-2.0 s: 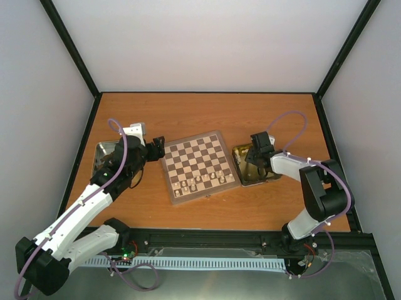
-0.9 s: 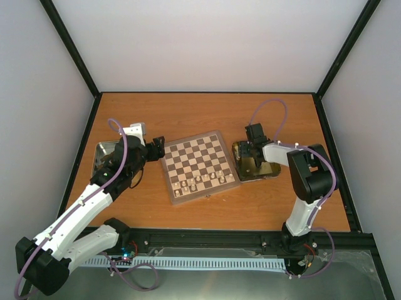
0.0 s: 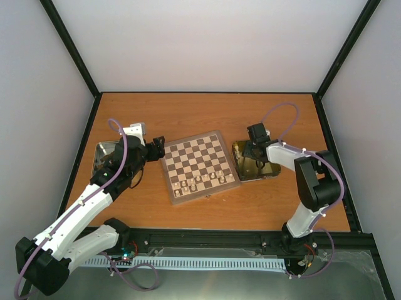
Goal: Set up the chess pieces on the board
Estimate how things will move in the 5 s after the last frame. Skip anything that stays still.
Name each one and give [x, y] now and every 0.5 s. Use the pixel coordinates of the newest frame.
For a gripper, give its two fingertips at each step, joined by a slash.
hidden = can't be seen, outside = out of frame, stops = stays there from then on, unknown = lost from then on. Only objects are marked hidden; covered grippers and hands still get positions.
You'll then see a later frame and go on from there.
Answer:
white chess bishop: hidden hidden hidden hidden hidden hidden [225, 142] [208, 149] [202, 153] [202, 153] [197, 152]
robot's left gripper: [145, 141]/[164, 138] [145, 141]/[164, 138] [149, 141]/[167, 140] [149, 142]/[167, 140] [152, 143]/[169, 141] [165, 142]/[180, 143] [181, 140]/[192, 142] [196, 146]/[200, 146] stops
robot's right gripper: [247, 151]/[260, 154] [252, 152]/[260, 154] [256, 157]/[258, 157] [253, 155]/[260, 156] [257, 154]/[258, 154] [248, 143]/[250, 143] [225, 149]/[226, 148] [210, 157]/[210, 156] [206, 160]/[207, 159] [206, 159]/[206, 158] [207, 157]/[207, 156]

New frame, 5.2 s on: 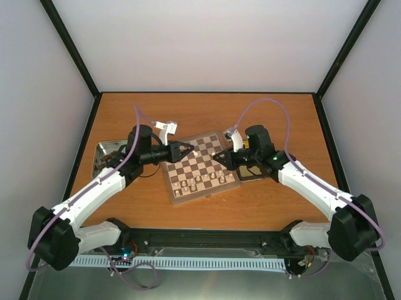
white chess bishop: [194, 152] hidden hidden hidden hidden hidden [214, 181] stops
white chess pawn: hidden [236, 148] [236, 148] [236, 148] [236, 148] [236, 148] [228, 155] hidden hidden hidden [228, 172]
robot's left gripper: [192, 148]/[194, 148] [209, 166]/[211, 168] [216, 177]/[218, 179] [217, 176]/[219, 178] [215, 178]/[217, 180] [214, 177]/[218, 181] [211, 168]/[217, 173] [190, 147]/[199, 151] [167, 142]/[179, 145] [163, 143]/[175, 147] [163, 143]/[175, 147]
robot's right gripper: [214, 157]/[215, 157] [237, 157]/[239, 157] [239, 158]/[241, 158] [238, 158]/[240, 158] [238, 158]/[240, 159] [237, 160]/[239, 160] [229, 159]/[230, 159] [222, 158]/[223, 158] [225, 168]/[227, 169] [227, 169]/[228, 169] [228, 170]/[229, 170]

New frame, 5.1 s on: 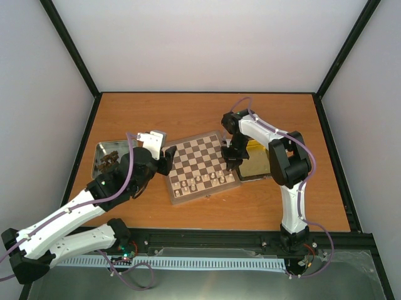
tall white chess piece: hidden hidden hidden hidden [238, 154] hidden hidden hidden hidden hidden [212, 156]
robot's left gripper: [163, 144]/[175, 147] [163, 144]/[175, 147] [163, 144]/[175, 148] [163, 144]/[175, 148] [167, 145]/[180, 149] [180, 149]/[192, 154] [186, 145]/[199, 149] [186, 144]/[199, 148] [183, 146]/[197, 150] [194, 153]/[208, 155] [203, 152]/[212, 151]
robot's right gripper: [228, 171]/[230, 171] [228, 173]/[230, 173] [226, 173]/[230, 173] [224, 168]/[231, 168] [241, 152]/[250, 153] [240, 155]/[248, 156] [236, 154]/[242, 155] [238, 150]/[242, 151] [245, 151]/[247, 151] [236, 147]/[238, 147] [213, 160]/[214, 159]

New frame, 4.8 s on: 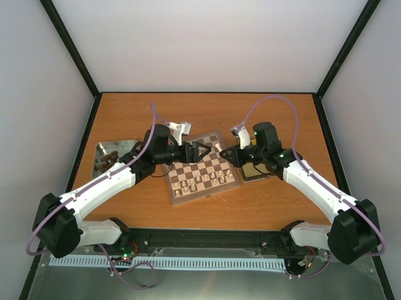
tall white chess piece: [219, 148] [211, 156] [208, 152] [205, 145] [203, 138] [205, 140] hidden hidden hidden hidden [207, 183]
robot's left gripper: [198, 149]/[210, 149] [205, 151]/[210, 151] [206, 149]/[208, 149] [202, 139]/[203, 138] [200, 133]/[201, 132] [193, 139]/[200, 134] [152, 145]/[170, 139] [138, 140]/[160, 135] [132, 141]/[154, 135] stops
robot's right gripper: [221, 153]/[223, 153] [211, 160]/[212, 159] [208, 158]/[212, 155] [204, 147]/[207, 147] [206, 138]/[207, 139] [207, 138]/[209, 139] [212, 166]/[215, 166] [206, 182]/[208, 180] [207, 181]/[209, 180] [206, 183]/[210, 180] [203, 169]/[213, 165]

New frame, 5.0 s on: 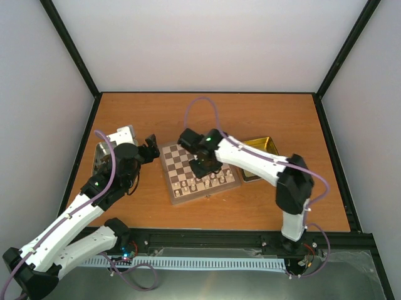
robot's left gripper: [131, 142]/[153, 135] [138, 143]/[160, 138] [140, 142]/[163, 137] [144, 142]/[166, 138] [145, 143]/[168, 139] [146, 143]/[168, 139] [146, 144]/[168, 140] [146, 144]/[168, 141] [146, 145]/[169, 141] [147, 145]/[169, 142] [161, 145]/[181, 144]
robot's right gripper: [200, 173]/[209, 169] [247, 152]/[268, 148] [243, 144]/[257, 131] [245, 140]/[253, 134] [261, 141]/[267, 139] [263, 138]/[274, 140] [253, 149]/[259, 151] [249, 148]/[256, 151] [253, 151]/[258, 152] [256, 149]/[260, 150] [258, 152]/[261, 152]

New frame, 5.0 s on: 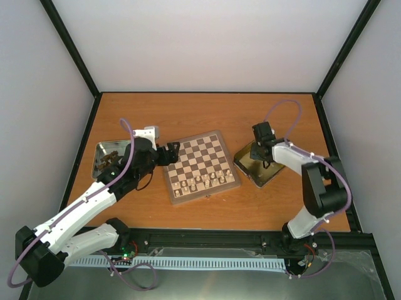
white chess piece: hidden hidden [222, 149] [218, 156] [216, 156] hidden hidden hidden hidden hidden hidden
robot's left gripper: [158, 145]/[178, 143] [180, 137]/[198, 141] [202, 139]/[211, 143] [215, 151]/[218, 151] [216, 153]/[217, 153] [199, 150]/[201, 151] [195, 177]/[197, 179] [199, 177]/[202, 178] [198, 182]/[200, 184] stops
robot's right gripper: [259, 153]/[262, 153] [237, 144]/[240, 144] [222, 155]/[223, 154] [220, 161]/[221, 159] [218, 163]/[220, 158] [223, 158]/[234, 152] [227, 153]/[241, 150] stops

